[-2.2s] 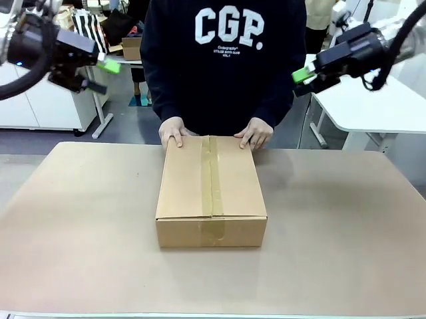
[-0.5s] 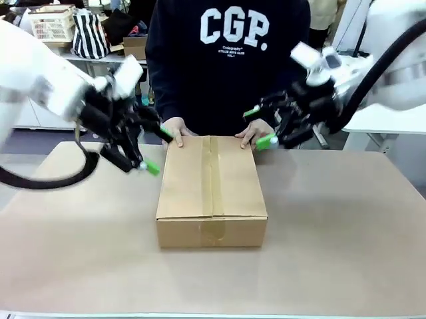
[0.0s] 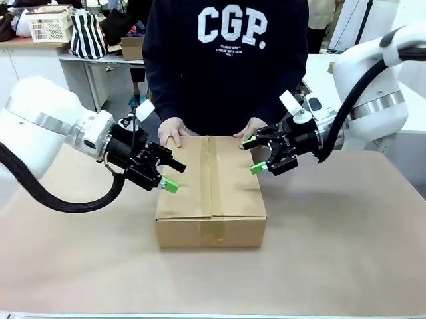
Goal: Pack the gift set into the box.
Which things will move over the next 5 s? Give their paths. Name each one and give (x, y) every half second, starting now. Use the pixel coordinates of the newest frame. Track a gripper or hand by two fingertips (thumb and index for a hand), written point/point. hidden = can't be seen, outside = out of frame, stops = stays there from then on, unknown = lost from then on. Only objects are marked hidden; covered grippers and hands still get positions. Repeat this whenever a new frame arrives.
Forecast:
brown packing tape roll: (339, 70) hidden (339, 70) (339, 70) (339, 70) (339, 70) (339, 70) (339, 70) (340, 68) (344, 65) (292, 76)
hand on the left: (194, 136)/(179, 146) (196, 136)/(180, 146) (194, 136)/(179, 146) (195, 137)/(180, 147) (195, 137)/(180, 147) (194, 137)/(180, 147) outside outside outside (236, 137)/(231, 144) (239, 97)/(239, 104)
hand on the right: (234, 136)/(241, 148) (236, 136)/(242, 147) (234, 136)/(241, 147) (235, 136)/(242, 148) (235, 136)/(242, 148) (243, 137)/(248, 147) (254, 138)/(258, 146) outside (328, 63)/(336, 58) (341, 63)/(349, 60) (288, 66)/(294, 72)
robot's left gripper: (180, 192)/(188, 171) (184, 183)/(186, 161) (191, 195)/(192, 171) stops
robot's right gripper: (244, 149)/(250, 170) (238, 152)/(245, 173) (229, 168)/(234, 187) stops

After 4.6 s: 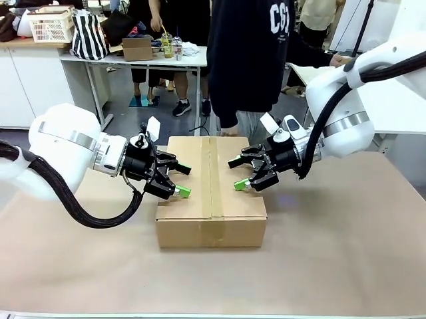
brown packing tape roll: (345, 64) (279, 79) (246, 89) (228, 94) (219, 105) (215, 119) (211, 131) (215, 135) (216, 137) (215, 134) (214, 127)
hand on the left: (236, 137)/(231, 144) (240, 87)/(240, 94) (240, 70)/(243, 75) (228, 74)/(231, 75) (223, 91)/(225, 99) (223, 158)/(224, 169) (220, 223)/(220, 235) (218, 241)/(217, 252) (218, 244)/(214, 258) (222, 207)/(220, 228) (224, 140)/(226, 166)
hand on the right: (343, 62)/(352, 60) (274, 67)/(279, 75) (245, 72)/(248, 81) (233, 74)/(233, 83) (220, 80)/(223, 93) (213, 99)/(219, 113) (208, 117)/(217, 132) (210, 124)/(221, 138) (212, 128)/(223, 141) (212, 125)/(222, 137) (212, 117)/(221, 131)

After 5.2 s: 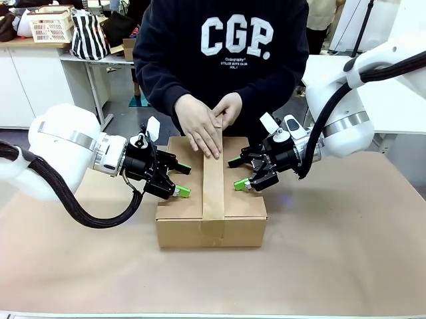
brown packing tape roll: (214, 124) (214, 115) (214, 113) (211, 116) (221, 117) (235, 118) (241, 119) (247, 114) (251, 114) (262, 107) (274, 105)
hand on the left: (220, 126)/(221, 152) (217, 117)/(218, 138) (213, 117)/(216, 134) (210, 124)/(214, 140) (209, 126)/(213, 140) (210, 125)/(212, 137) (208, 127)/(211, 137) (211, 136)/(219, 145) (219, 154)/(218, 166) (225, 180)/(221, 198) (223, 190)/(218, 211)
hand on the right: (212, 115)/(221, 130) (213, 106)/(221, 120) (212, 109)/(221, 118) (206, 114)/(215, 124) (218, 111)/(225, 123) (234, 106)/(241, 121) (241, 105)/(247, 120) (247, 100)/(255, 114) (249, 98)/(257, 113) (263, 93)/(269, 107) (275, 93)/(282, 106)

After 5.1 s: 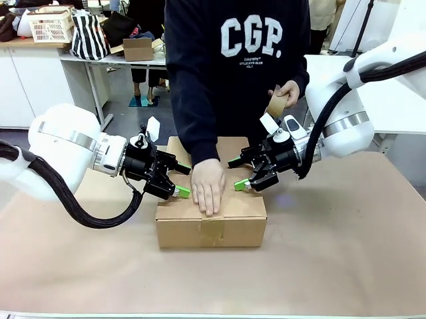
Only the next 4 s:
brown packing tape roll: (276, 105) (284, 113) hidden hidden hidden hidden hidden hidden (281, 144)
hand on the left: (222, 191)/(216, 212) (217, 138)/(212, 148) (218, 132)/(212, 139) outside outside outside outside outside outside
hand on the right: (278, 94)/(284, 106) (283, 106)/(290, 118) outside outside outside outside outside outside (285, 147)/(291, 150)
robot's left gripper: (190, 194)/(191, 172) (190, 194)/(191, 172) (190, 194)/(191, 172) (190, 194)/(191, 171) (190, 194)/(191, 171) (190, 194)/(191, 171) (191, 159)/(193, 144) (154, 128)/(163, 144) (89, 88)/(106, 119)
robot's right gripper: (228, 167)/(234, 186) (228, 167)/(234, 186) (228, 167)/(234, 186) (228, 167)/(234, 186) (228, 167)/(234, 186) (228, 167)/(234, 186) (238, 146)/(240, 152) (277, 133)/(282, 116) (322, 139)/(334, 116)

